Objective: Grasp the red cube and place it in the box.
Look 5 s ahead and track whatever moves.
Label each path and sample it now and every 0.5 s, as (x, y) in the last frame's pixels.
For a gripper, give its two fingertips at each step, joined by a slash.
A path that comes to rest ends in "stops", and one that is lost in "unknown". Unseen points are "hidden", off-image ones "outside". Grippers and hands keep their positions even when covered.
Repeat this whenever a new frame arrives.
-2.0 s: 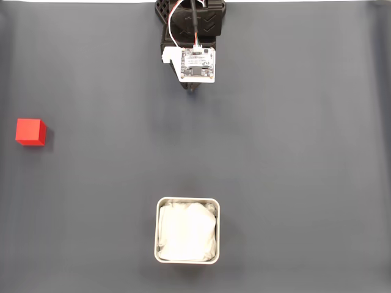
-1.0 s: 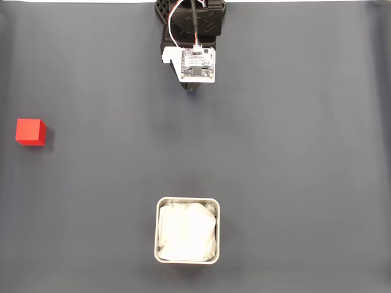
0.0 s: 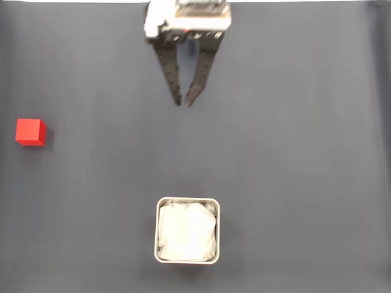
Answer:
black robot gripper: (179, 105)/(188, 107) (136, 115)/(143, 119) (101, 117)/(108, 122) (73, 118)/(79, 125) (53, 116)/(62, 127) (44, 109)/(58, 128) (35, 106)/(52, 129) (35, 108)/(54, 134) (35, 109)/(56, 139) (35, 110)/(59, 144) (37, 114)/(61, 148)

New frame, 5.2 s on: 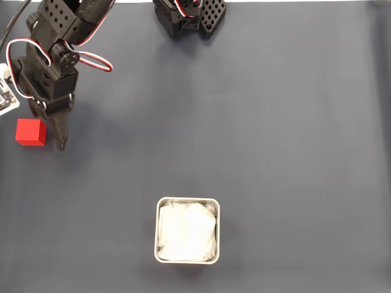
red cube: (31, 132) (31, 132) (31, 132) (31, 134) (33, 141) (35, 148) (32, 151) (27, 154) (26, 155) (30, 161) (42, 173)
black robot gripper: (37, 116)/(62, 150) (42, 119)/(66, 151) (38, 120)/(63, 155) (34, 123)/(55, 161) (34, 129)/(57, 166) (35, 135)/(59, 172) (33, 137)/(51, 167) (29, 138)/(42, 164) (28, 139)/(41, 165) (29, 145)/(46, 171) (37, 157)/(61, 182)

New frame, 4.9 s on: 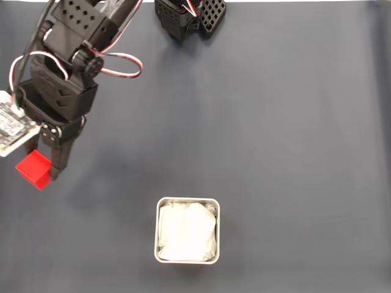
red cube: (35, 170) (73, 186) (138, 198) (188, 207) (200, 222) (200, 228) (192, 228) (189, 231) (187, 235) (186, 238) (186, 238)
black robot gripper: (31, 153)/(53, 179) (63, 172)/(93, 193) (124, 189)/(158, 200) (171, 202)/(205, 205) (183, 218)/(217, 220) (183, 223)/(217, 226) (176, 223)/(209, 228) (174, 225)/(220, 225) (173, 227)/(237, 223) (172, 229)/(250, 220) (171, 230)/(237, 223)

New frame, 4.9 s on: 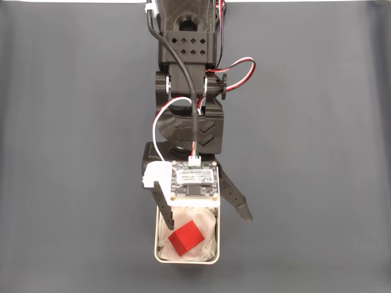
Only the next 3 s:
black robot gripper: (172, 230)/(250, 221) (169, 230)/(181, 233) (185, 148)/(192, 150) (181, 114)/(187, 116) (183, 88)/(188, 91) stops

